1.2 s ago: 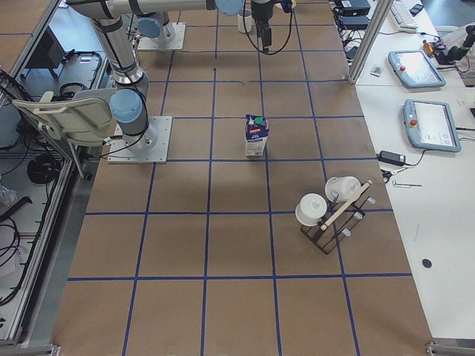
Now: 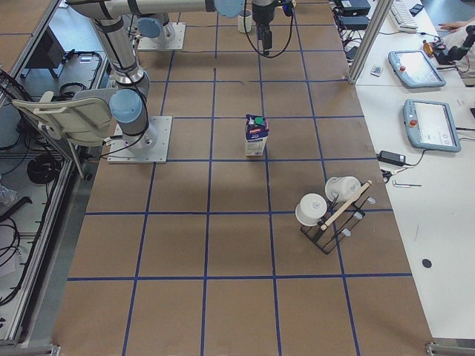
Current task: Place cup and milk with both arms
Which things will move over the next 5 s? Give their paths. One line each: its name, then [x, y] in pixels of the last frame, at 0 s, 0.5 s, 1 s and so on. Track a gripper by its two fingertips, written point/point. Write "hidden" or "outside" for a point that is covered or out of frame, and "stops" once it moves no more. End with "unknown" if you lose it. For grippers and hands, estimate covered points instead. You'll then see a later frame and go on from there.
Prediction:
white cup: [245, 22] [245, 22] [245, 22] [245, 22] hidden hidden [245, 22] [247, 21] [243, 29] [232, 49] [231, 62]
right gripper: [266, 56]/[266, 50] [266, 56]/[266, 51] [266, 56]/[266, 51] [267, 63]/[267, 58] [270, 81]/[269, 75] [270, 100]/[269, 93] [269, 121]/[267, 114] [268, 132]/[266, 125] [268, 135]/[266, 127] [267, 132]/[266, 126] [268, 124]/[267, 119]
left gripper: outside outside outside outside outside outside [244, 22]/[245, 16] [247, 21]/[247, 16] [244, 29]/[245, 25] [234, 48]/[235, 44] [232, 60]/[234, 57]

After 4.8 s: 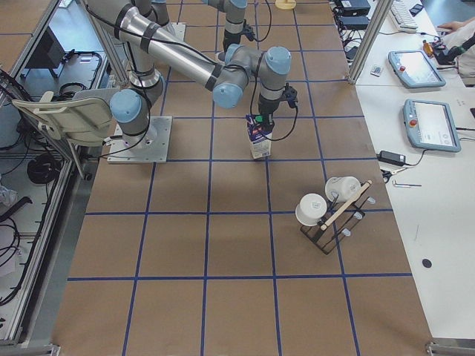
blue and white milk carton: [259, 137] [262, 124] [265, 112] [268, 99] [266, 92] [265, 83] [264, 79] stops
white cup: [226, 60] [236, 65] [245, 70] [254, 74] stops
right gripper: [266, 131]/[266, 125] [270, 117]/[269, 112] [273, 103]/[272, 99] [275, 90]/[274, 86] [273, 83]/[272, 78] [271, 73]/[271, 69] [271, 70]/[270, 65] [271, 68]/[271, 64] [274, 66]/[273, 62] [278, 64]/[277, 59] [277, 62]/[276, 57]
left gripper: [228, 58]/[229, 55] [238, 62]/[239, 59] [248, 67]/[249, 63] [257, 70]/[258, 66] [257, 68]/[258, 64] [257, 66]/[258, 62] [257, 63]/[258, 58] [258, 59]/[259, 54] [258, 56]/[259, 52] outside outside

